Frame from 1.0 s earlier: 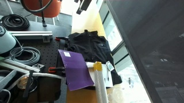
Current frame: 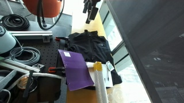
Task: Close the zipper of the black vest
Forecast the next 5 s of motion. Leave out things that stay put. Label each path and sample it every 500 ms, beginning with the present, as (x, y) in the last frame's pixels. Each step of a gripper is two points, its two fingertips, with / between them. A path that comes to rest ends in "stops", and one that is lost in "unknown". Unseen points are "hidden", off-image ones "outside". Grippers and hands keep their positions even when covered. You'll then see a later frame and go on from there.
black zipper pull: (93, 59) (93, 59) (93, 59) (93, 59) (93, 59) (93, 59) (93, 59) (93, 59) (94, 57) (94, 49) (95, 41)
gripper: (88, 23)/(85, 14) (94, 40)/(91, 31) (97, 50)/(94, 42) (96, 56)/(94, 49) (95, 60)/(93, 52) (92, 61)/(91, 54) (93, 60)/(92, 53) (93, 59)/(92, 55) (92, 56)/(92, 56) (93, 52)/(93, 51) (93, 44)/(93, 43)

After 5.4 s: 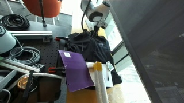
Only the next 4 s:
black zipper pull: (95, 35) (93, 32) (92, 30) (91, 31) (91, 32) stops
gripper: (92, 37)/(91, 37) (90, 30)/(90, 29) (90, 27)/(90, 27) (87, 29)/(87, 29) (88, 32)/(88, 32) (89, 38)/(88, 36) (97, 41)/(92, 35) (101, 40)/(96, 32) (101, 41)/(96, 33)

